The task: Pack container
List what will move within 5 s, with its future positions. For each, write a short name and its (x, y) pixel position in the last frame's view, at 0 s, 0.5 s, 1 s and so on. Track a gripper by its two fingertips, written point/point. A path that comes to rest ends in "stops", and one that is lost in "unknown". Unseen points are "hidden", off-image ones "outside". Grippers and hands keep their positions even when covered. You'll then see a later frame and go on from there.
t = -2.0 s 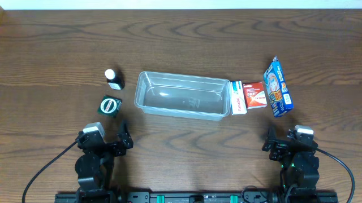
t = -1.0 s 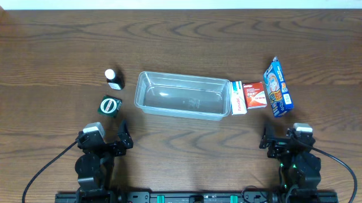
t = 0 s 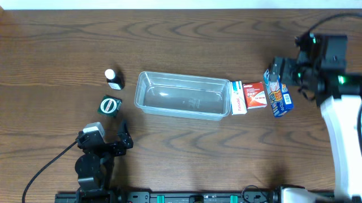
large blue box with white back: (278, 88) (279, 88) (279, 88) (254, 81) (213, 71) (201, 75) (196, 82) (189, 87) (189, 87) (190, 91) (190, 97)
right gripper: (273, 72)/(303, 76) (273, 75)/(297, 77) (273, 77)/(291, 78) (253, 79)/(266, 74) (220, 81)/(228, 65) (210, 85)/(214, 69) (205, 89)/(206, 75) (203, 93)/(203, 77) (197, 90)/(201, 74) (188, 92)/(196, 77) (188, 97)/(196, 84)

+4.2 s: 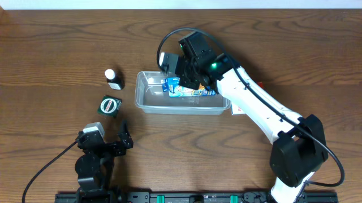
clear plastic container: (183, 93) (183, 93) (183, 93) (183, 93) (183, 93) (183, 96) (188, 97) stops
large blue box with white back: (189, 87) (190, 93) (190, 98) (190, 98) (190, 98) (193, 100) (201, 100) stops
right gripper: (188, 89)/(196, 73) (188, 94)/(196, 80) (185, 98)/(193, 86) (173, 99)/(181, 86) (167, 100)/(175, 88) (170, 106)/(177, 95) (176, 102)/(184, 90) (196, 81)/(210, 66) (249, 85)/(274, 86) (245, 90)/(270, 90) (246, 90)/(268, 90)

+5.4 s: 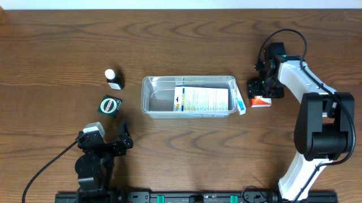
red medicine box: (260, 94) (252, 85) (244, 76) (234, 83) (223, 90) (217, 94) stops
white Panadol box: (240, 98) (238, 98) (237, 98) (237, 98) (237, 98) (237, 98) (237, 98) (237, 98) (241, 98) (247, 99) (252, 100)
right gripper: (249, 90)/(270, 90) (245, 87)/(265, 83) (241, 83)/(259, 76) (232, 93)/(243, 79) (224, 102)/(228, 82) (215, 106)/(220, 82) (239, 84)/(261, 77) (241, 87)/(263, 88) (243, 90)/(264, 94) (247, 91)/(268, 97) (251, 92)/(271, 100)

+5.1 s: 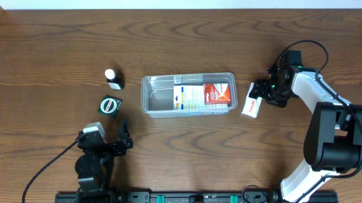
white Panadol box: (253, 100) (253, 100) (255, 101) (257, 99) (255, 83) (206, 92) (175, 105) (169, 105) (166, 105) stops
right gripper: (252, 92)/(271, 100) (252, 88)/(273, 97) (251, 93)/(269, 100) (251, 95)/(265, 99) (249, 81)/(263, 79) (215, 95)/(223, 82) (203, 97)/(213, 78) (195, 96)/(204, 81) (189, 98)/(198, 86) (184, 102)/(192, 92) (181, 105)/(187, 96)

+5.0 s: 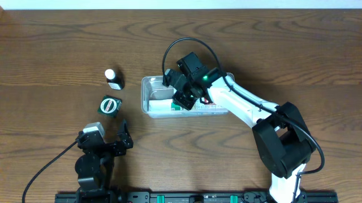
left gripper: (95, 125)/(124, 120) (95, 125)/(124, 120) (95, 125)/(124, 120) (92, 122)/(122, 117) (88, 113)/(119, 107) (83, 76)/(117, 68) (89, 76)/(120, 68) (96, 77)/(122, 74) (103, 78)/(120, 77) (106, 79)/(119, 78) (106, 78)/(119, 77)
right gripper: (180, 105)/(187, 96) (205, 89)/(215, 82) (252, 63)/(271, 65) stops

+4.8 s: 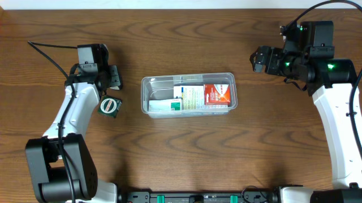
dark bottle with white cap: (114, 80) hidden hidden (157, 88) stops
left gripper: (106, 79)/(119, 78) (106, 76)/(120, 76) (137, 83)/(150, 86) (150, 86)/(163, 88) (141, 88)/(157, 90) (98, 99)/(122, 100) (97, 104)/(121, 104) (100, 104)/(122, 104) (101, 104)/(123, 106) (102, 103)/(124, 107) (101, 100)/(122, 105)

